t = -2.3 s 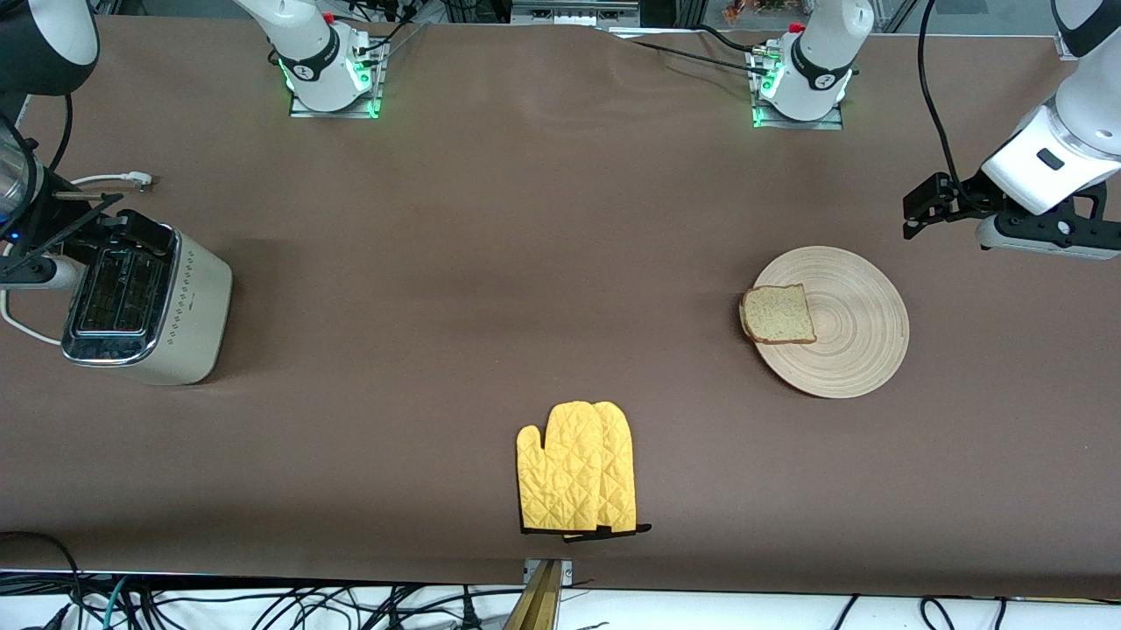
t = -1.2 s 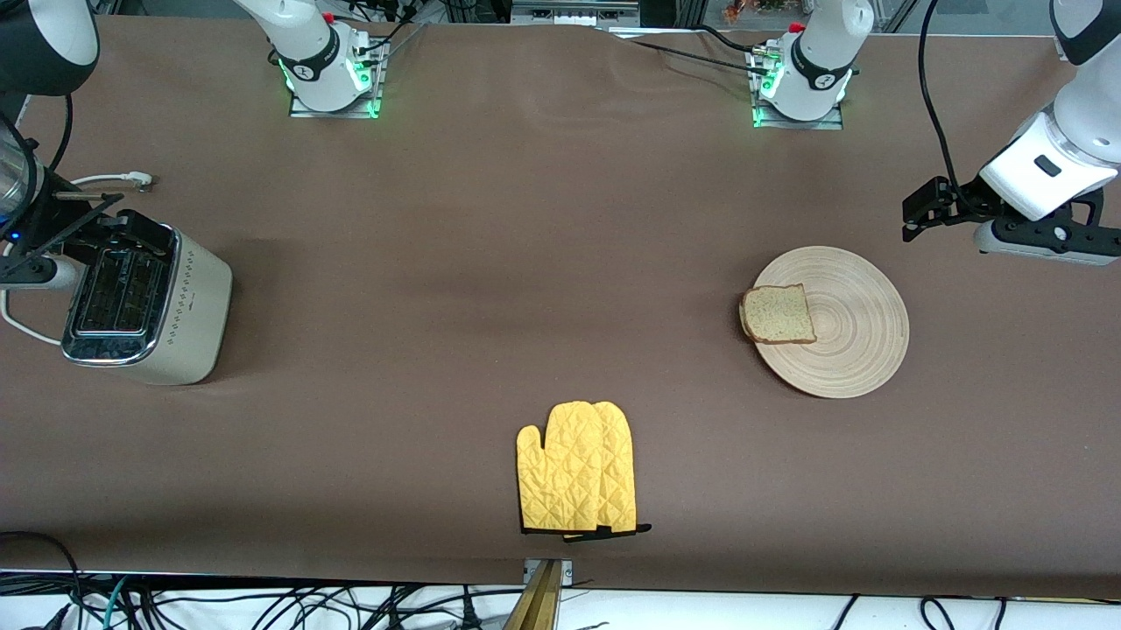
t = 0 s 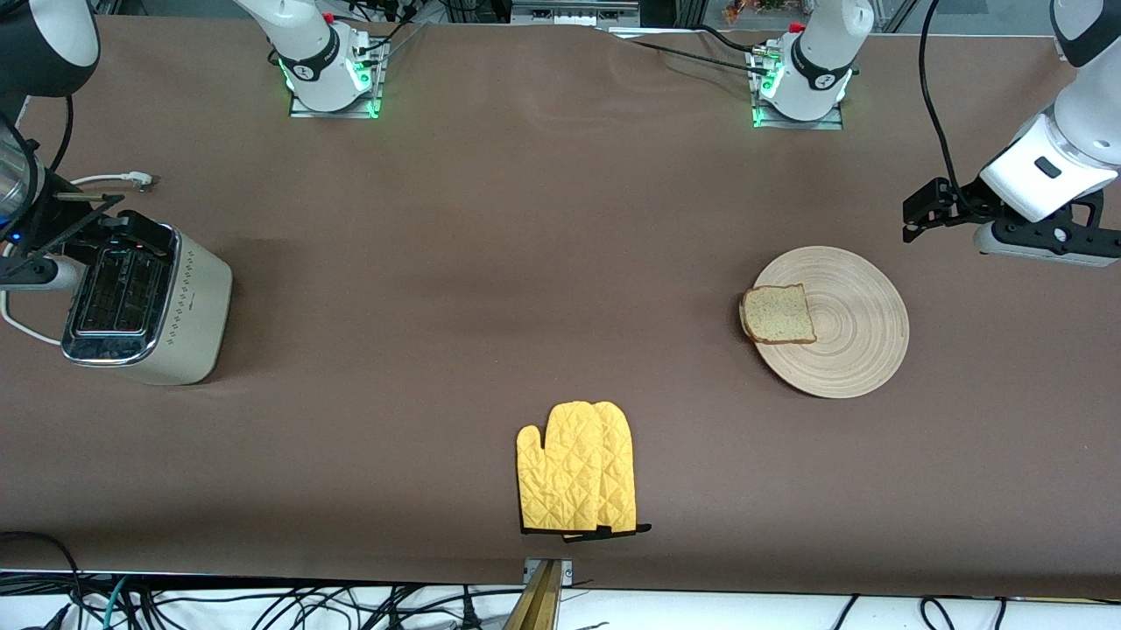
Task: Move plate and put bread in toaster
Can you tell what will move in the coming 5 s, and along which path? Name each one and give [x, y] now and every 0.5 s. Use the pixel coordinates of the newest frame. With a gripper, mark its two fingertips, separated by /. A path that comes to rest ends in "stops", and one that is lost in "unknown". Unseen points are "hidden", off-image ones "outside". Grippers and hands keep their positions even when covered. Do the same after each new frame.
round wooden plate: [830, 322] [830, 322] [830, 322] [830, 322] [830, 322] [830, 322] [830, 322] [830, 321] [830, 317] [821, 313] [707, 310]
slice of bread: [778, 315] [778, 315] [778, 315] [778, 315] [778, 315] [778, 315] [778, 315] [777, 315] [775, 311] [765, 304] [650, 296]
robot's left gripper: [908, 236]/[978, 245] [908, 236]/[978, 246] [927, 243]/[996, 249] [962, 272]/[1011, 270] [989, 282]/[1020, 291] [958, 284]/[971, 302] [904, 295]/[908, 313] [890, 302]/[892, 313] [893, 307]/[893, 309] [893, 306]/[893, 307] [796, 310]/[797, 312]

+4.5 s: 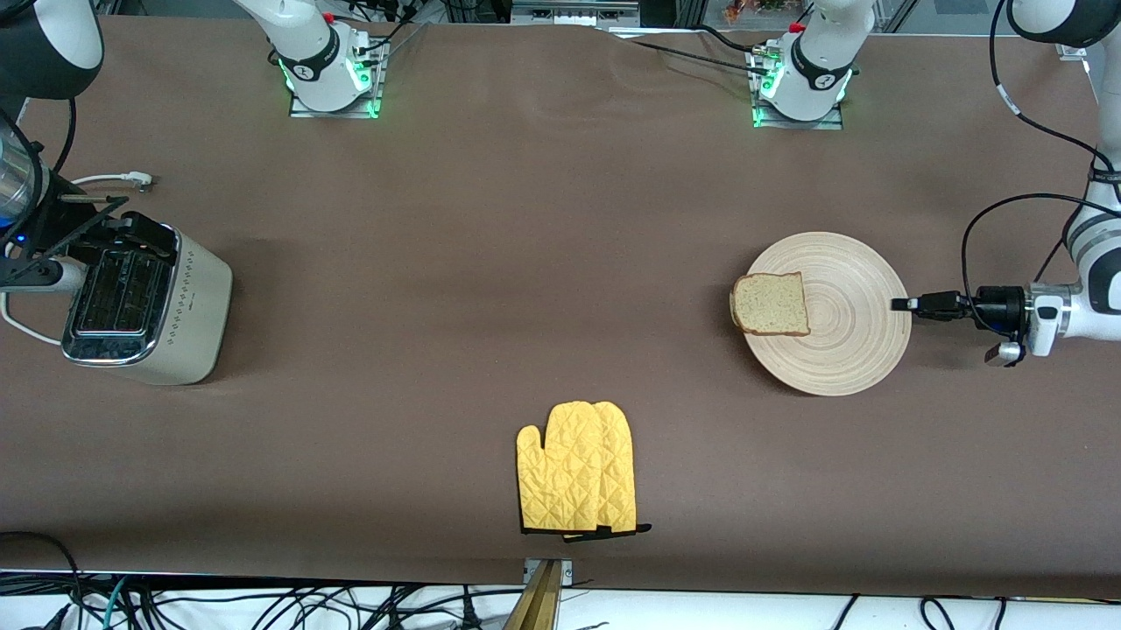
round wooden plate: [827, 313] [713, 311] [605, 308] [584, 306] [564, 303] [545, 301] stops
slice of bread: [771, 304] [656, 296] [547, 289] [531, 287] [516, 286] [501, 285] stops
robot's left gripper: [893, 305]/[893, 306] [804, 310]/[805, 311] [681, 312]/[683, 313] [615, 312]/[618, 314] [613, 309]/[614, 311] [618, 302]/[633, 316] [691, 300]/[732, 323] [840, 305]/[899, 326] [909, 208]/[983, 224] [926, 220]/[998, 232] [923, 226]/[996, 239]
robot's right gripper: [101, 259]/[170, 259] [112, 263]/[180, 263] [123, 267]/[189, 267] [143, 276]/[206, 276] [207, 287]/[260, 286] [306, 300]/[347, 300] [387, 289]/[419, 288] [443, 284]/[471, 284] [452, 280]/[476, 279] [465, 280]/[473, 279] [467, 281]/[469, 280]

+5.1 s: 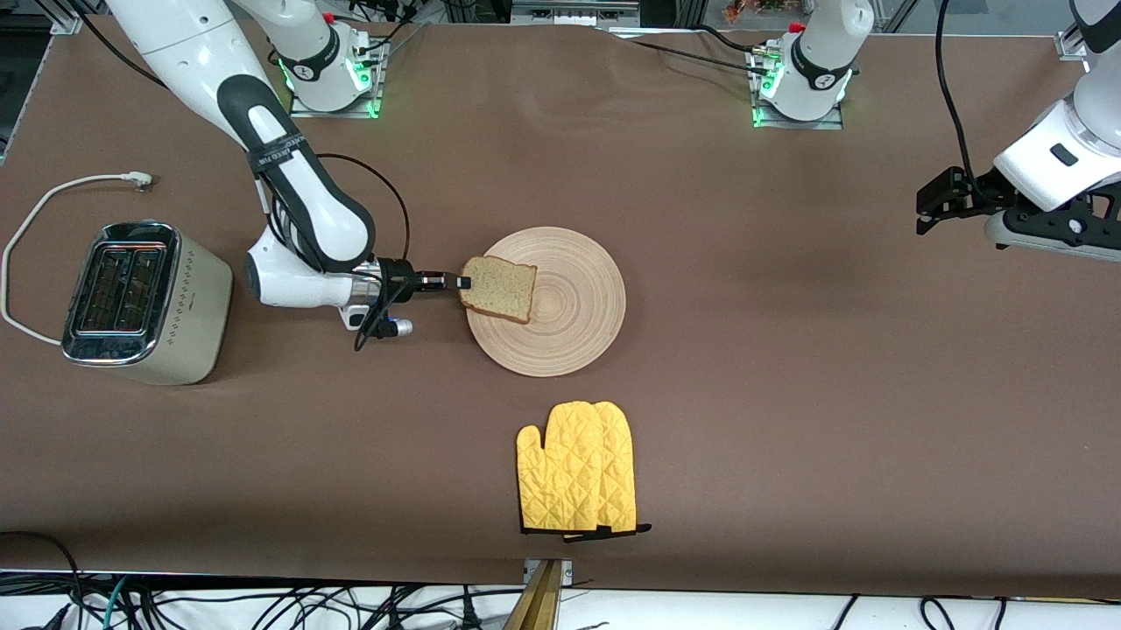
slice of bread: [497, 289] [420, 278] [268, 259] [198, 256] [158, 260] [119, 263] [114, 272] [118, 281] [122, 290] stops
robot's right gripper: [466, 282]/[468, 282] [404, 274]/[406, 273] [228, 258]/[232, 258] [70, 220]/[75, 221] [56, 241]/[61, 242] [71, 251]/[76, 251] [71, 258]/[75, 259] [64, 280]/[69, 280] [97, 290]/[103, 290] [86, 293]/[135, 298] [101, 298]/[165, 298]

